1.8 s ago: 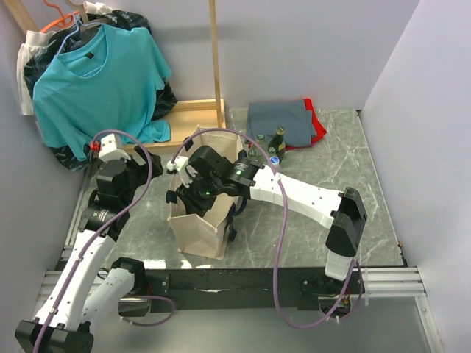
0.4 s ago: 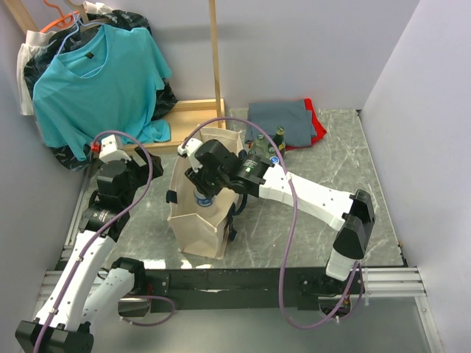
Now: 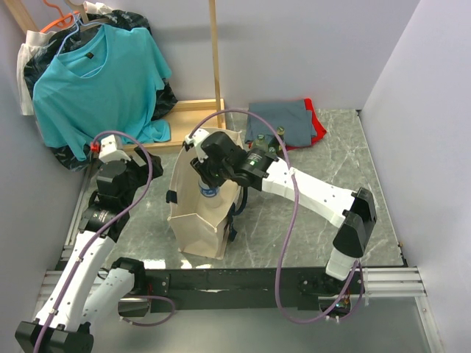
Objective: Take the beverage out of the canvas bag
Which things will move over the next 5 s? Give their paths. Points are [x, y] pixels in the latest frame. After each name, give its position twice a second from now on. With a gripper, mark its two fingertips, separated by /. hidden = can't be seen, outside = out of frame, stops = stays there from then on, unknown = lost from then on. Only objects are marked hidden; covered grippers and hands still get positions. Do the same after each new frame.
water bottle with blue label: [210, 190] [205, 181] [204, 179] [204, 180] [210, 178] [215, 175] [227, 170] [236, 168] [245, 165] [256, 157] [274, 153]
robot's left gripper: [134, 167]/[158, 157] [134, 167]/[157, 157] [129, 168]/[152, 155] [127, 170]/[149, 156] stops
robot's right gripper: [204, 179]/[211, 172] [200, 167]/[208, 160] [203, 170]/[210, 163] [200, 167]/[207, 160] [207, 164]/[215, 157] [212, 165]/[219, 157] [225, 157]/[233, 149] [238, 156]/[247, 148] [247, 154]/[257, 147] [253, 144]/[263, 137] [273, 134]/[285, 128]

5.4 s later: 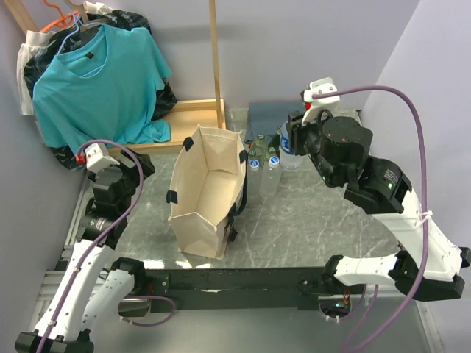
water bottle with blue label: [291, 145] [310, 138] [301, 144] [297, 149] [294, 153] [291, 155] [288, 158] stops
robot's right gripper: [289, 122]/[302, 118] [310, 114]/[322, 112] [302, 121]/[313, 120] [298, 129]/[308, 128] [296, 133]/[306, 133] [293, 135]/[302, 135] [289, 138]/[298, 138] [285, 140]/[294, 140] [284, 141]/[293, 140] [284, 142]/[292, 141] [286, 147]/[295, 146]

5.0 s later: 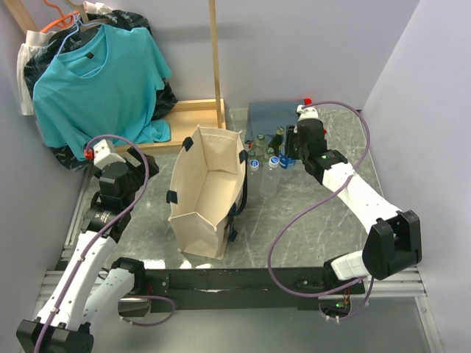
robot's left gripper: [130, 171]/[151, 157] [130, 171]/[151, 157] [130, 171]/[151, 157] [130, 170]/[151, 156] [130, 170]/[151, 156] [130, 170]/[151, 156] [130, 170]/[151, 156] [132, 169]/[153, 156] [132, 169]/[153, 155] [136, 166]/[159, 155] [134, 158]/[158, 147]
robot's right gripper: [286, 147]/[295, 146] [286, 147]/[295, 147] [286, 148]/[294, 148] [282, 145]/[297, 145] [282, 141]/[301, 141] [288, 133]/[313, 134] [296, 132]/[323, 134] [304, 130]/[333, 134] [313, 129]/[341, 135] [308, 147]/[335, 152] [318, 147]/[344, 155]

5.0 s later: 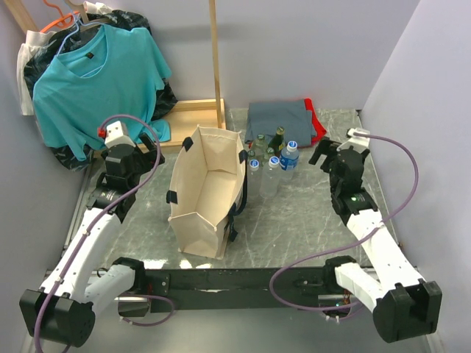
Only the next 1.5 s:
robot's right gripper: [318, 148]/[344, 155] [318, 159]/[341, 165] [317, 166]/[341, 170] [326, 162]/[350, 169]

